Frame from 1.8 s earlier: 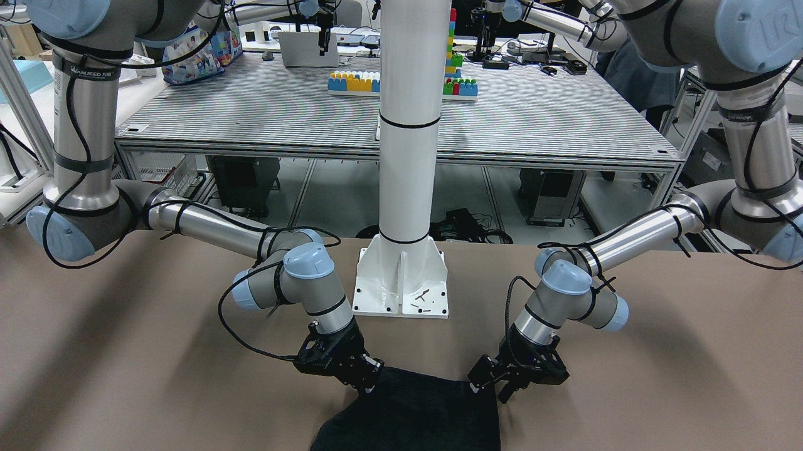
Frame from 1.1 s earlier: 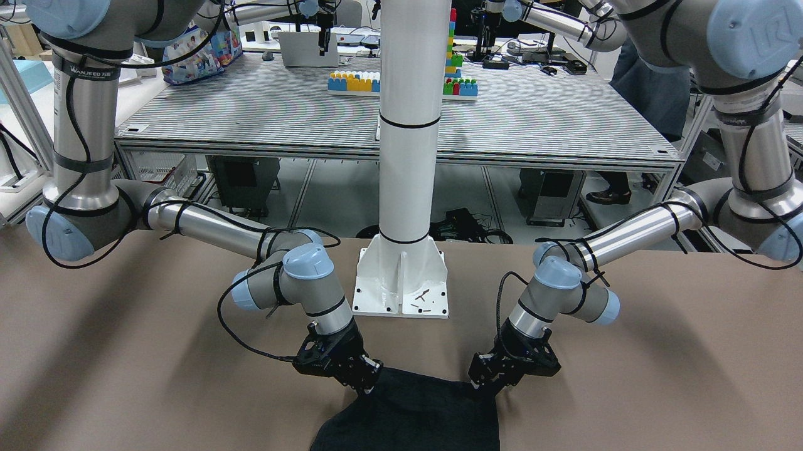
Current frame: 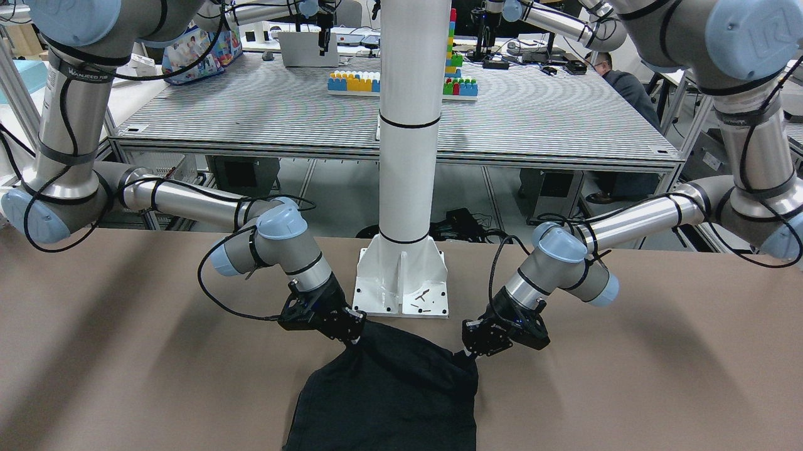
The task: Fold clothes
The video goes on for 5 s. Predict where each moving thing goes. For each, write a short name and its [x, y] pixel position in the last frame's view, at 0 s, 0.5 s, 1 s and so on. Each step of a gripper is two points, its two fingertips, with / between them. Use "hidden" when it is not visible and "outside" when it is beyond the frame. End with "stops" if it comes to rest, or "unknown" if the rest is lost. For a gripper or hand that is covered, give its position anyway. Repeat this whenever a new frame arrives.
black garment: [386, 397] [384, 386] [377, 389] [367, 403] [364, 415] [365, 425] [366, 435] stops
left gripper: [363, 331]/[355, 342] [365, 311]/[359, 322] [356, 315]/[349, 327] [338, 339]/[329, 350] [325, 368]/[315, 379] [317, 399]/[304, 410] [308, 431]/[293, 442] outside outside outside outside
right gripper: [465, 351]/[472, 356] [464, 331]/[470, 336] [460, 347]/[466, 352] [455, 390]/[461, 396] outside outside outside outside outside outside outside

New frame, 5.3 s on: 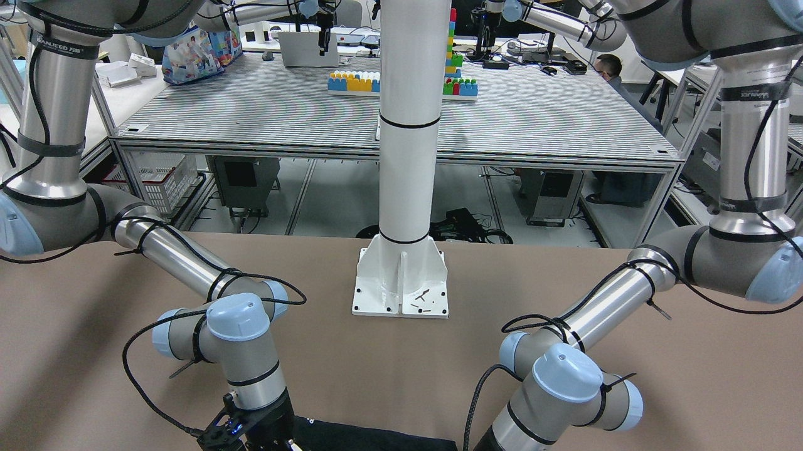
black garment: [364, 438] [345, 441] [340, 442] [336, 442] [336, 442] [336, 442] [336, 442] [332, 442] [325, 441] stops

